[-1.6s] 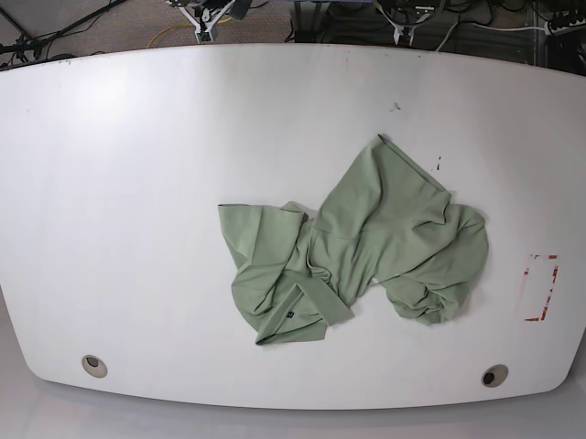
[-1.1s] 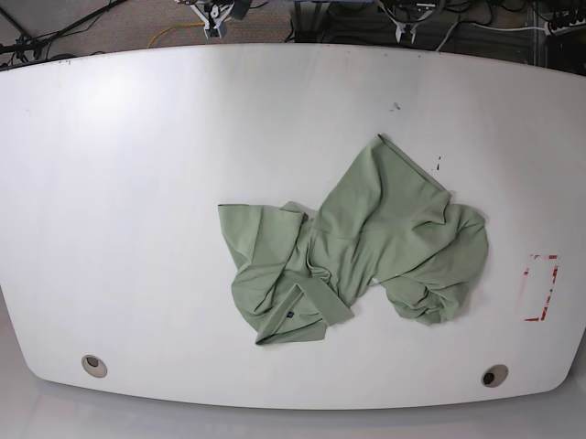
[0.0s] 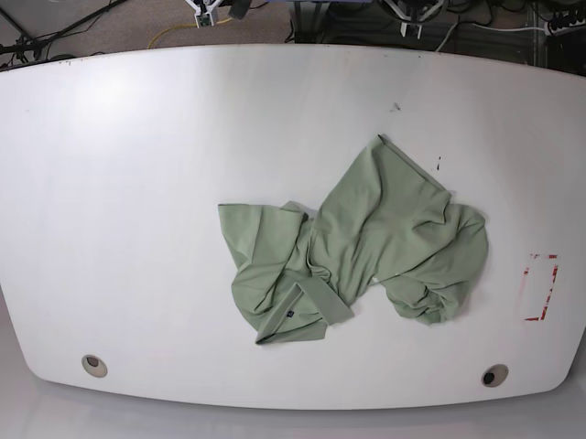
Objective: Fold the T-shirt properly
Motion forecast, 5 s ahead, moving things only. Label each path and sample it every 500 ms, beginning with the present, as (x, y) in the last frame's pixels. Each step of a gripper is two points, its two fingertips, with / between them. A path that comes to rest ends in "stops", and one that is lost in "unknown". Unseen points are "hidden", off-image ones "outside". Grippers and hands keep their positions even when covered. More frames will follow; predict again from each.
robot's left gripper: (411, 13)/(396, 10) outside outside (476, 19)/(458, 16) (486, 55)/(468, 52) (491, 68)/(461, 66) (494, 88)/(463, 86) (499, 98)/(469, 97) (499, 98)/(469, 96) (500, 100)/(469, 98) (516, 139)/(485, 139)
robot's right gripper: (228, 1)/(223, 2) outside outside (188, 28)/(181, 28) (188, 93)/(181, 94) (242, 137)/(215, 147) (287, 176)/(262, 191) (316, 185)/(294, 198) (344, 197)/(323, 207) (339, 223)/(318, 228) (324, 227)/(323, 227)

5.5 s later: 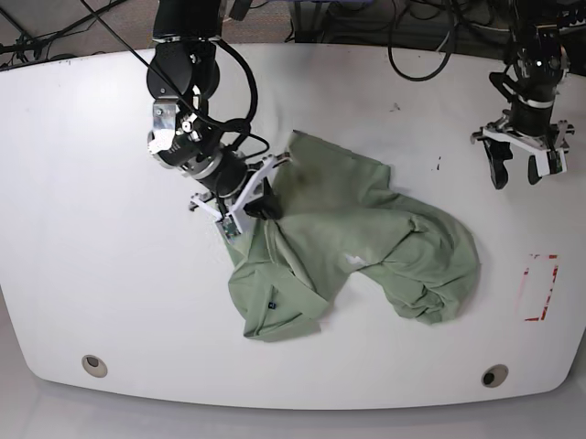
green polo shirt: (346, 241) (308, 224) (283, 210) (277, 206) (275, 206) (267, 214) (262, 241) (262, 278) (276, 326) (294, 368) (257, 339)
robot's left gripper: (536, 186)/(507, 190) (515, 229)/(487, 236) (468, 219)/(441, 224) (444, 234)/(417, 238) (417, 241)/(416, 241) (428, 254)/(427, 254) (443, 311)/(442, 311) (466, 371)/(465, 371) outside outside (448, 376)/(447, 375)
robot's right gripper: (282, 218)/(281, 218) (214, 196)/(213, 196) (172, 186)/(171, 186) (174, 184)/(173, 184) (174, 184)/(173, 184) (142, 199)/(141, 200) (115, 260)/(114, 261) (120, 337)/(119, 337) (102, 437)/(101, 437) outside (82, 400)/(81, 400)

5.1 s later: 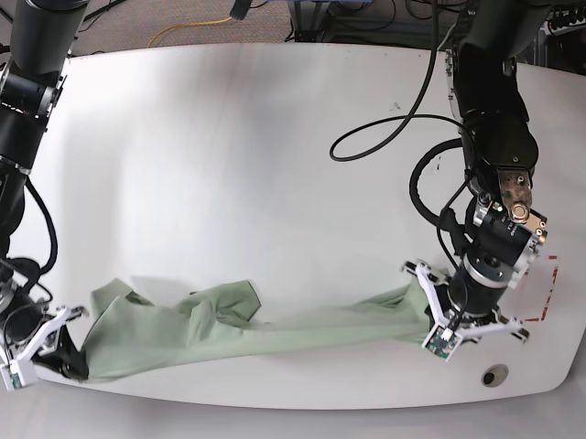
green polo shirt: (247, 329) (268, 270) (286, 228) (303, 194) (313, 179) (318, 176) (323, 174) stops
robot's left gripper: (439, 357)/(438, 357) (403, 235)/(402, 234) (421, 148)/(420, 148) (439, 79)/(438, 78) (468, 105)/(448, 89) (475, 116)/(452, 96) (551, 134)/(528, 125) (563, 183)/(539, 177) (568, 224)/(533, 220) (537, 259)/(503, 266) (530, 252)/(499, 263)
robot's right gripper: (82, 382)/(81, 382) (96, 265)/(95, 266) (105, 186)/(105, 186) (122, 134)/(122, 134) (145, 132)/(112, 134) (141, 190)/(108, 192) (149, 247)/(117, 244) (176, 258)/(145, 254) (201, 259)/(171, 257) (198, 252)/(193, 252) (199, 252)/(196, 253)

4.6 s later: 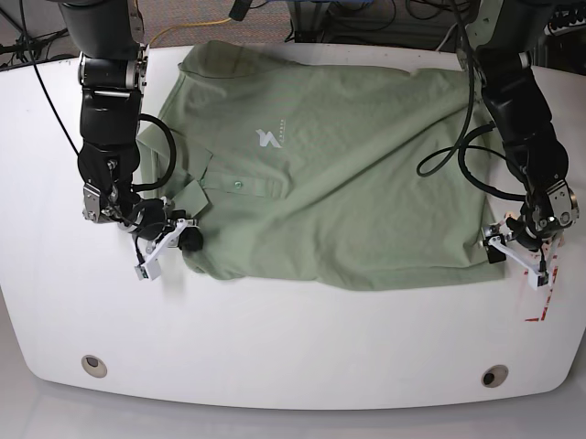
green polo shirt: (324, 172) (324, 171) (324, 171) (325, 171) (326, 171) (320, 193) (327, 310) (320, 397) (311, 315) (302, 233) (302, 195)
robot's left gripper: (533, 259)/(499, 267) (522, 250)/(491, 260) (507, 255)/(475, 263) (498, 259)/(485, 263) (501, 261)/(501, 261) (510, 304)/(510, 304) (547, 371)/(546, 371) outside (544, 350)/(543, 350) (528, 213)/(528, 213) (523, 147)/(522, 147)
robot's right gripper: (198, 250)/(195, 250) (199, 253)/(196, 253) (200, 254)/(197, 255) (201, 252)/(198, 253) (201, 252)/(200, 252) (176, 292)/(175, 293) (129, 381)/(128, 382) outside (82, 342)/(80, 343) (125, 195)/(124, 195) (136, 136)/(134, 137)

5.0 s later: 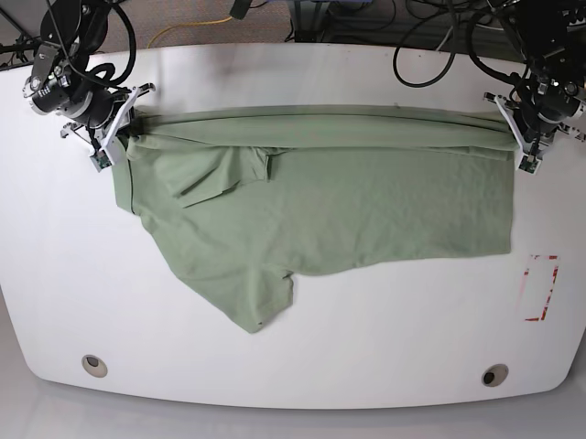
green polo shirt: (302, 195) (297, 179) (297, 179) (297, 179) (300, 175) (305, 169) stops
robot's left gripper: (523, 147)/(522, 147) (553, 128)/(524, 113) (562, 143)/(532, 132) (518, 126)/(488, 116) (528, 114)/(499, 104) (534, 131)/(504, 119) (545, 199)/(513, 188) (531, 236)/(501, 227) (527, 246)/(498, 243) (550, 243)/(524, 248) (539, 233)/(507, 239)
robot's right gripper: (136, 136)/(134, 137) (148, 88)/(128, 97) (137, 102)/(103, 114) (118, 129)/(84, 135) (127, 115)/(95, 118) (126, 118)/(92, 125) (137, 184)/(103, 191) (170, 241)/(140, 245) (191, 253)/(163, 256) (218, 257)/(192, 260) (209, 255)/(204, 256)

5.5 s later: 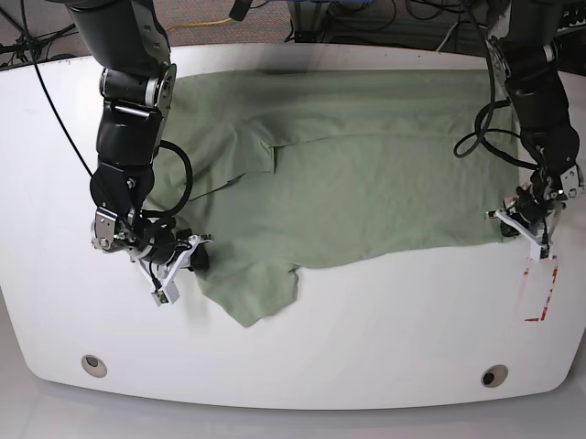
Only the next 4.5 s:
green polo shirt: (309, 177) (315, 190) (308, 180) (297, 163) (286, 147) stops
robot's left gripper: (515, 240)/(510, 241) (503, 265)/(502, 265) (500, 264)/(499, 264) (514, 222)/(513, 222) (512, 181)/(511, 181) (527, 175)/(499, 171) (503, 206)/(473, 199) (489, 191)/(460, 185) (494, 183)/(465, 176) (492, 171)/(464, 166)
robot's right gripper: (203, 267)/(201, 268) (189, 280)/(188, 281) (171, 262)/(169, 263) (146, 219)/(144, 220) (149, 170)/(145, 172) (134, 156)/(104, 165) (152, 214)/(123, 220) (181, 217)/(156, 219) (205, 218)/(183, 223) (185, 218)/(184, 219)

